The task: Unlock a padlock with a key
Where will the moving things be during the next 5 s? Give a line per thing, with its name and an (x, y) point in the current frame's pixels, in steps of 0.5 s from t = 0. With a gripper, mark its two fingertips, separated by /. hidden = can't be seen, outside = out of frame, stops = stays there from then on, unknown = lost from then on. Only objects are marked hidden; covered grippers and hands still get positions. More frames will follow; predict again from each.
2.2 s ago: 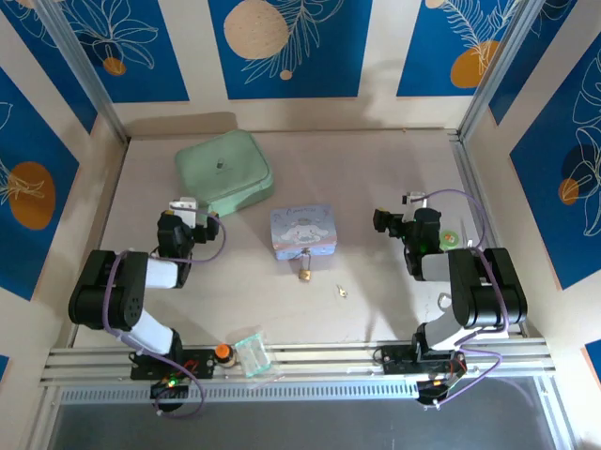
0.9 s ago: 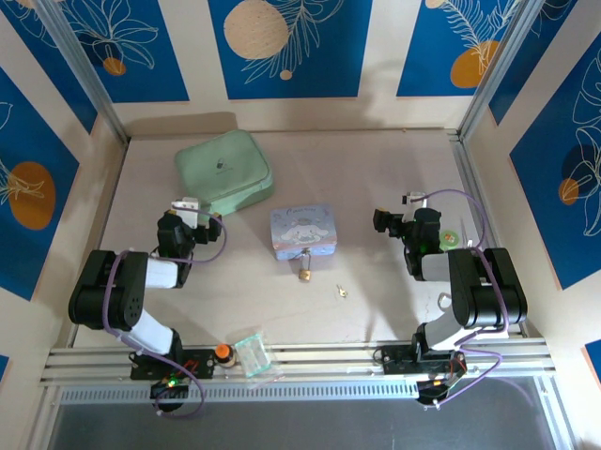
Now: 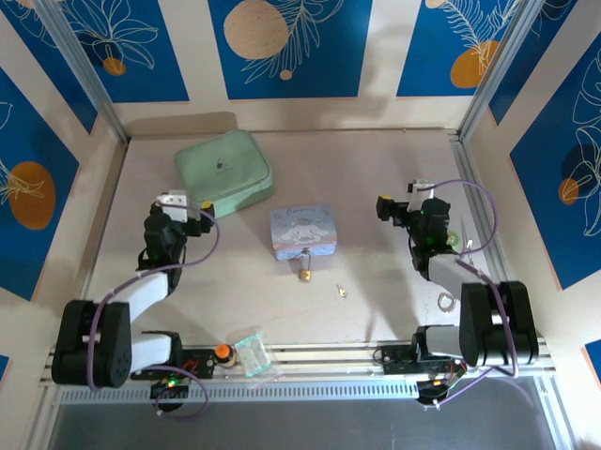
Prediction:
small metal key: (342, 292) (342, 292) (342, 292) (342, 292) (342, 292) (342, 292) (341, 292) (327, 286) (318, 277) (314, 275) (316, 257)
left gripper: (208, 202)/(209, 204) (222, 209)/(224, 212) (246, 224)/(249, 228) (279, 251)/(281, 257) (291, 261)/(293, 266) (301, 269)/(303, 275) (303, 269)/(305, 275) (308, 269)/(309, 275) (307, 260)/(306, 281) (305, 265)/(305, 281) (301, 251)/(303, 258)
right gripper: (385, 195)/(382, 197) (371, 216)/(369, 219) (353, 244)/(352, 249) (345, 278)/(344, 287) (344, 283)/(344, 293) (343, 286)/(344, 297) (338, 290)/(339, 294) (331, 284)/(331, 288) (322, 275)/(322, 278) (316, 273)/(316, 277) (319, 255)/(319, 259)

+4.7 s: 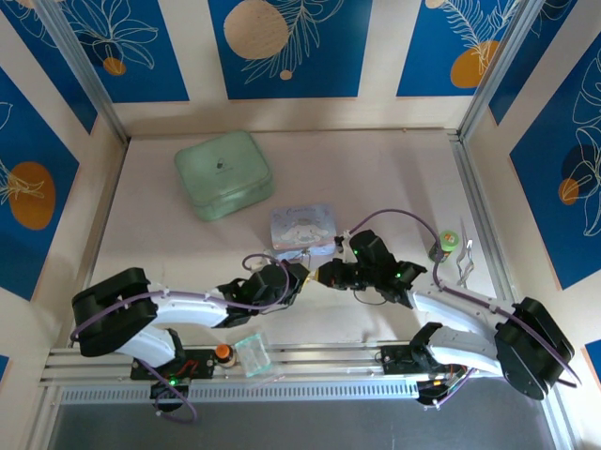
small metal key: (313, 276) (316, 250) (311, 250) (307, 250) (305, 249) (306, 248) (307, 247) (307, 247) (307, 247) (308, 247) (317, 246)
left gripper: (304, 269)/(305, 280) (302, 244)/(303, 250) (308, 238)/(305, 251) (309, 234)/(305, 250) (309, 233)/(304, 249) (310, 233)/(305, 248) (310, 233)/(306, 248) (310, 233)/(306, 248) (311, 233)/(307, 248) (305, 227)/(312, 239) (300, 233)/(308, 244)
right gripper: (315, 274)/(315, 278) (319, 248)/(319, 252) (312, 246)/(313, 251) (306, 247)/(307, 252) (304, 248)/(304, 252) (306, 246)/(305, 251) (308, 245)/(307, 250) (308, 245)/(307, 250) (307, 246)/(306, 251) (308, 247)/(307, 251) (318, 246)/(318, 250)

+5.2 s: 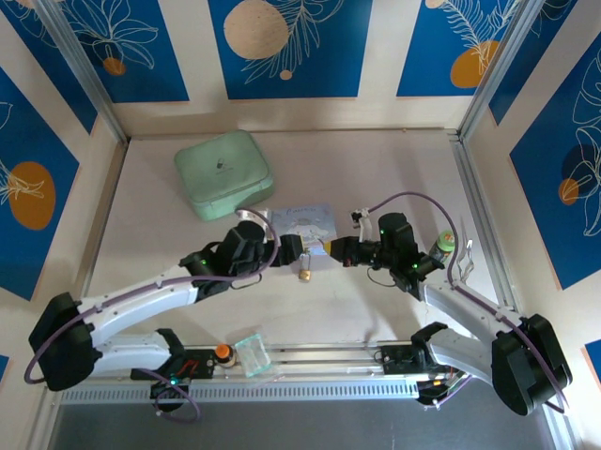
small metal key: (323, 245) (327, 249) (332, 254) (332, 262) (324, 273) (320, 274) stops
left gripper: (300, 241)/(304, 250) (303, 251)/(305, 262) (305, 260)/(306, 274) (305, 268)/(307, 277) (312, 267)/(310, 273) (315, 265)/(311, 270) (315, 264)/(310, 269) stops
right gripper: (324, 246)/(324, 248) (328, 250)/(328, 253) (333, 255)/(333, 258) (332, 262)/(332, 265) (325, 274)/(325, 276) (321, 275)/(321, 278) (321, 276)/(321, 278) (321, 275)/(321, 278) (321, 273)/(320, 276) stops

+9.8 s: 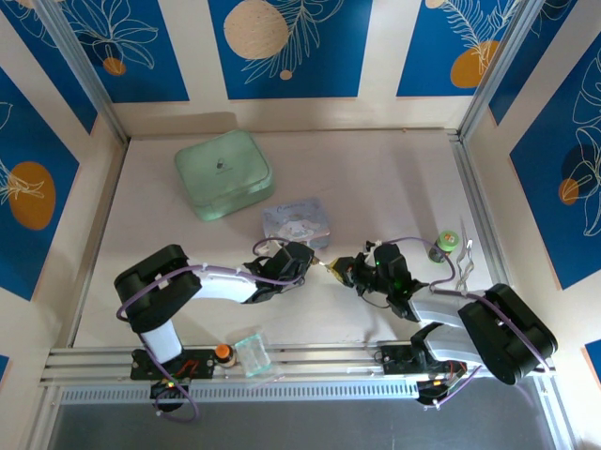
small metal key: (324, 264) (323, 264) (322, 263) (324, 263) (325, 264) (326, 265) (323, 264) (309, 258) (309, 254) (315, 231) (303, 244)
left gripper: (314, 256)/(310, 262) (314, 256)/(310, 262) (315, 255)/(311, 262) (316, 254)/(312, 261) (314, 254)/(310, 263) (311, 255)/(308, 266) (307, 254)/(305, 268) (302, 251)/(301, 267) (297, 247)/(298, 261) (296, 224)/(301, 233) (297, 223)/(296, 236)
right gripper: (328, 264)/(327, 267) (326, 264)/(325, 267) (324, 263)/(323, 266) (326, 262)/(325, 265) (328, 262)/(327, 265) (329, 263)/(328, 266) (326, 262)/(326, 265) (310, 255)/(310, 259) (311, 251)/(311, 255) (317, 228)/(317, 232) (305, 241)/(305, 246)

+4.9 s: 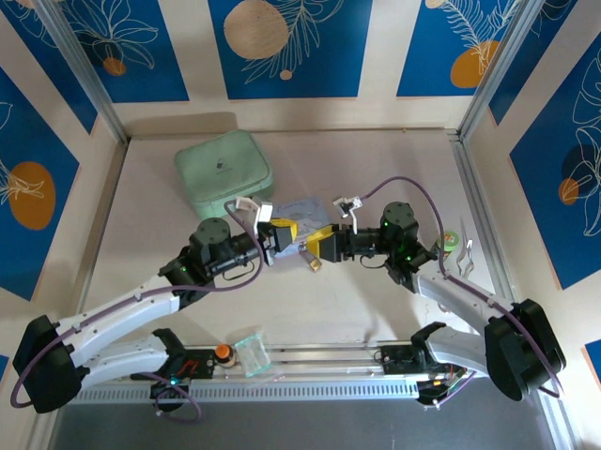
small metal key: (303, 244) (301, 246) (301, 246) (302, 246) (301, 245) (321, 240) (338, 239) (342, 246) (345, 248) (346, 252) (339, 260)
left gripper: (295, 222)/(295, 234) (305, 226)/(301, 244) (306, 226)/(302, 244) (300, 222)/(306, 237) (286, 216)/(307, 226) (302, 234)/(313, 246) (313, 250)/(318, 262) (314, 254)/(316, 266) (317, 258)/(313, 268) (317, 261)/(310, 269) (313, 262)/(308, 269)
right gripper: (306, 241)/(306, 246) (302, 243)/(302, 247) (302, 242)/(301, 248) (302, 244)/(301, 249) (301, 245)/(301, 248) (322, 241)/(321, 244) (339, 241)/(338, 243) (343, 248)/(342, 251) (346, 250)/(345, 253) (346, 254)/(346, 256) (340, 262)/(339, 265)

